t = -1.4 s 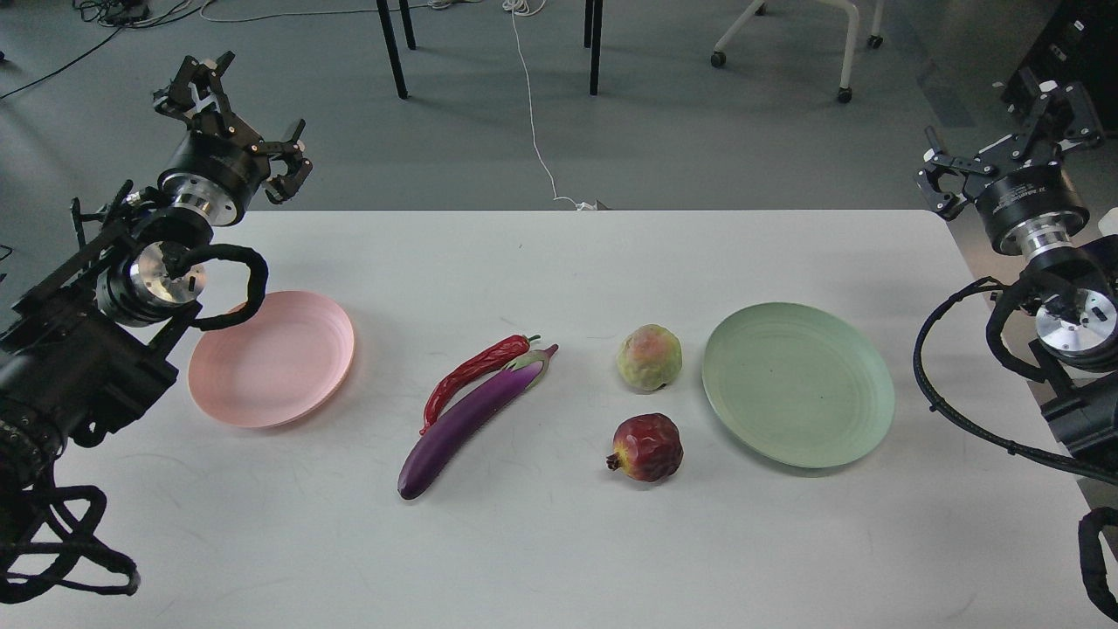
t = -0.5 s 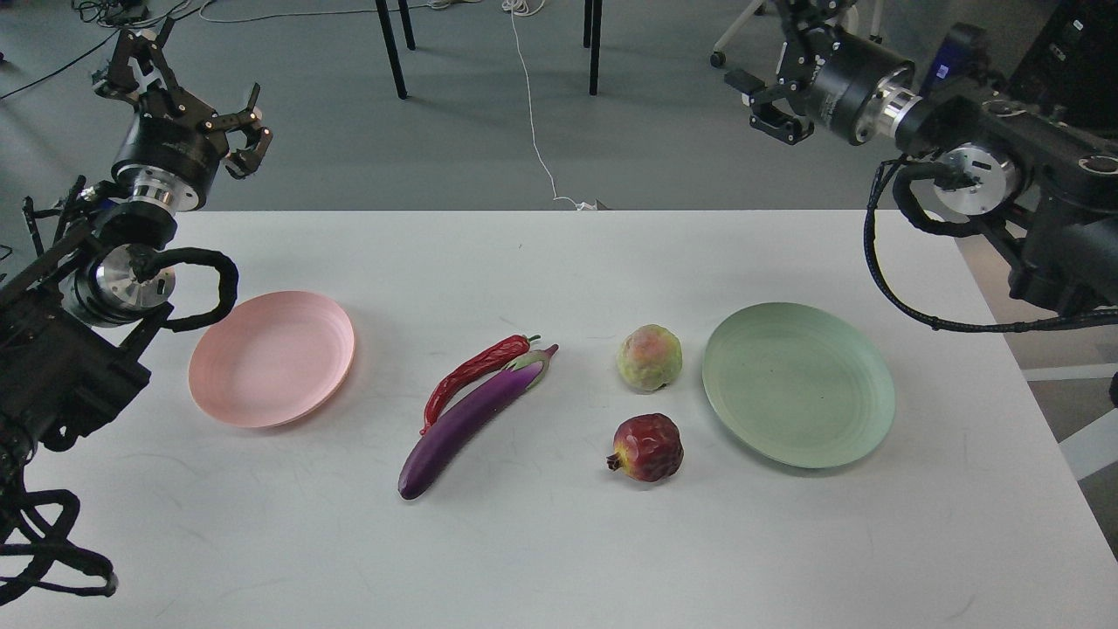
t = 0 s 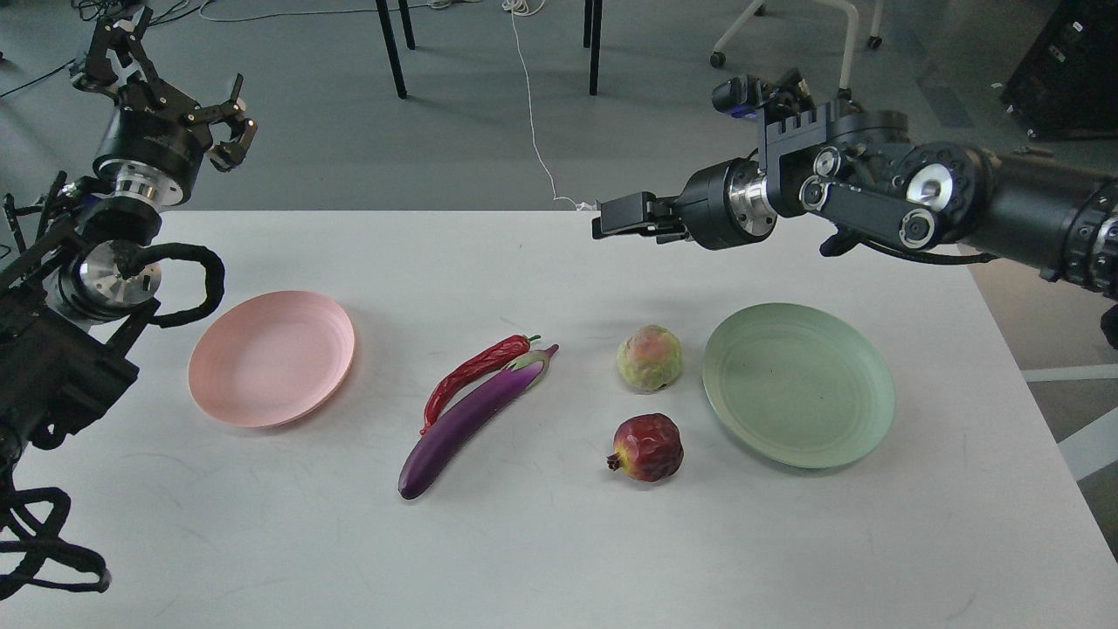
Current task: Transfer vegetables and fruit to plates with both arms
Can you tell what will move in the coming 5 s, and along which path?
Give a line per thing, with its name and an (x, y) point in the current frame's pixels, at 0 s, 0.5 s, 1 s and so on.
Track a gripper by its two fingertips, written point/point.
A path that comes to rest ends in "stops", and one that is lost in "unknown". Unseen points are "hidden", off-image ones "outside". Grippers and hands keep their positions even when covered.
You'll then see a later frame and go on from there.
green-pink peach: (650, 358) (654, 361) (658, 364) (663, 352) (740, 359) (817, 366) (845, 369) stops
dark red pomegranate: (646, 447) (646, 447) (646, 447) (646, 447) (646, 447) (646, 447) (651, 449) (664, 452) (654, 396) (713, 393) (778, 396)
robot's left gripper: (139, 11)/(225, 70) (127, 16)/(215, 74) (127, 28)/(213, 85) (122, 28)/(209, 86) (120, 26)/(207, 84) (121, 28)/(208, 86) (103, 26)/(191, 84) (91, 33)/(180, 91) (79, 30)/(169, 89) (86, 30)/(175, 88) (89, 34)/(177, 93)
robot's right gripper: (603, 241)/(662, 242) (633, 331)/(680, 306) (642, 351)/(675, 335) (634, 310)/(657, 300) (799, 332)/(846, 316) (746, 321)/(804, 302) (588, 427)/(639, 396) (616, 459)/(655, 430) (617, 388)/(640, 372) (758, 362)/(793, 344) (752, 350)/(807, 330)

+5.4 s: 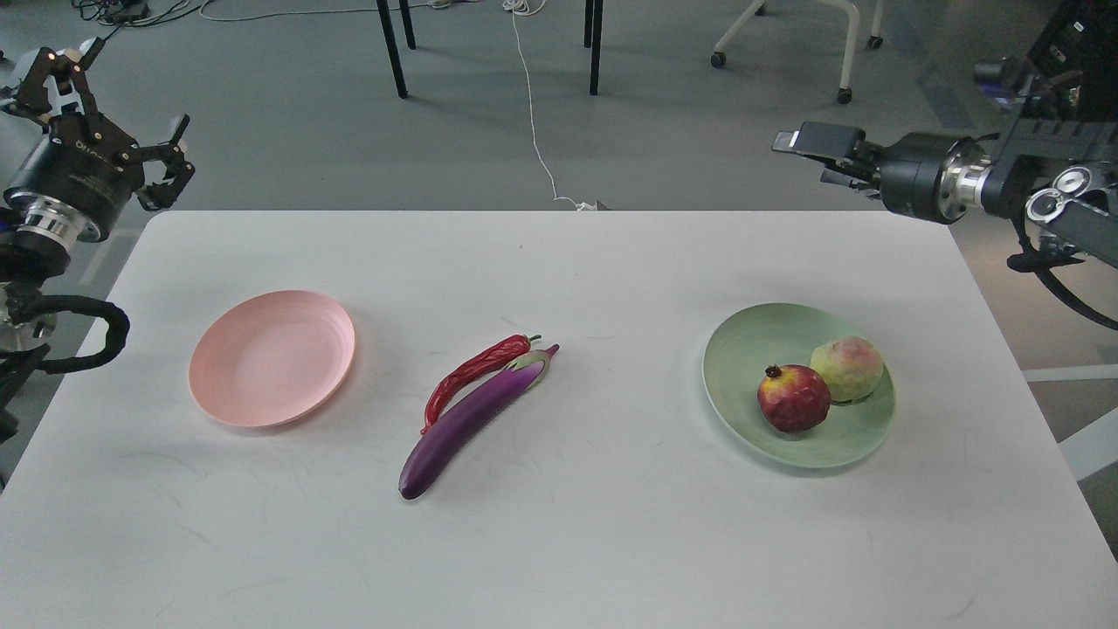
purple eggplant: (470, 419) (470, 419) (470, 419) (470, 419) (472, 421) (320, 370) (231, 345) stops
red chili pepper: (472, 372) (472, 372) (472, 372) (472, 372) (472, 372) (455, 359) (445, 351) (445, 351) (440, 347) (410, 320) (376, 293)
robot's left gripper: (92, 43)/(172, 111) (283, 107)/(291, 171) (438, 293)/(393, 267) (496, 391)/(470, 357) (482, 404)/(478, 399) (315, 291)/(307, 287) (255, 333)/(215, 325) (286, 283)/(234, 270) (447, 305)/(413, 284) (460, 341)/(456, 338) (383, 280)/(377, 276)
robot's right gripper: (786, 138)/(829, 169) (965, 34)/(923, 112) (1005, 64)/(931, 130) (984, 87)/(912, 149) (956, 99)/(889, 161) (960, 100)/(893, 162) (936, 108)/(872, 169) (934, 123)/(871, 183) (946, 123)/(882, 183) (945, 130)/(880, 189) (955, 124)/(888, 183)

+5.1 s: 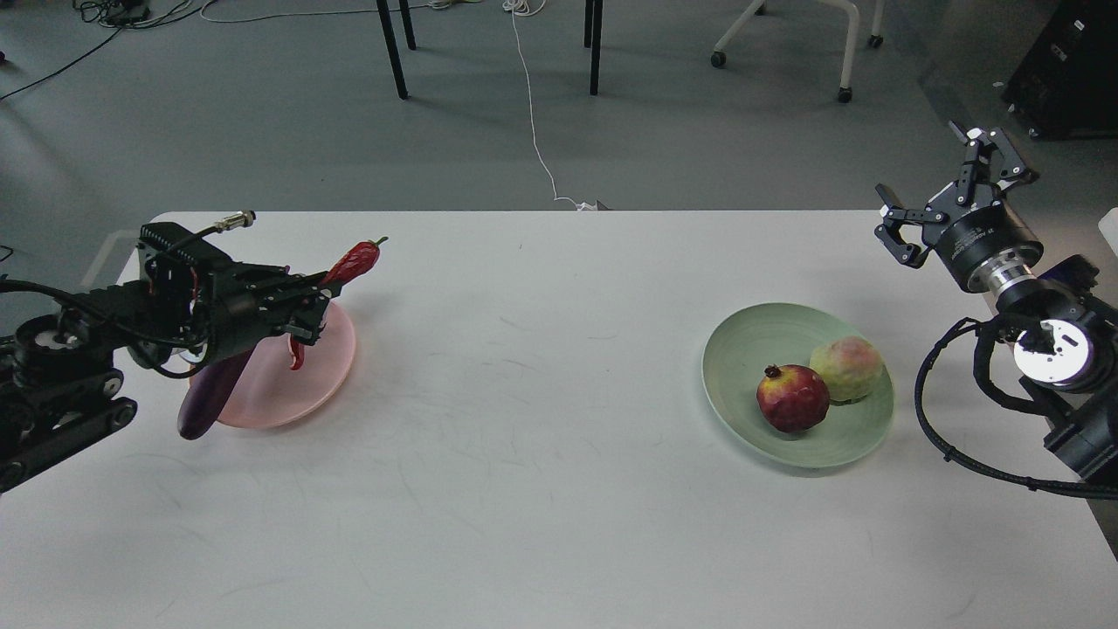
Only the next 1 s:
red chili pepper: (327, 290) (282, 351) (269, 363)
robot's left gripper: (318, 280)/(311, 275) (299, 335)/(250, 309) (273, 112)/(243, 156)
robot's right gripper: (956, 123)/(889, 181) (947, 123)/(880, 181) (990, 56)/(912, 117)

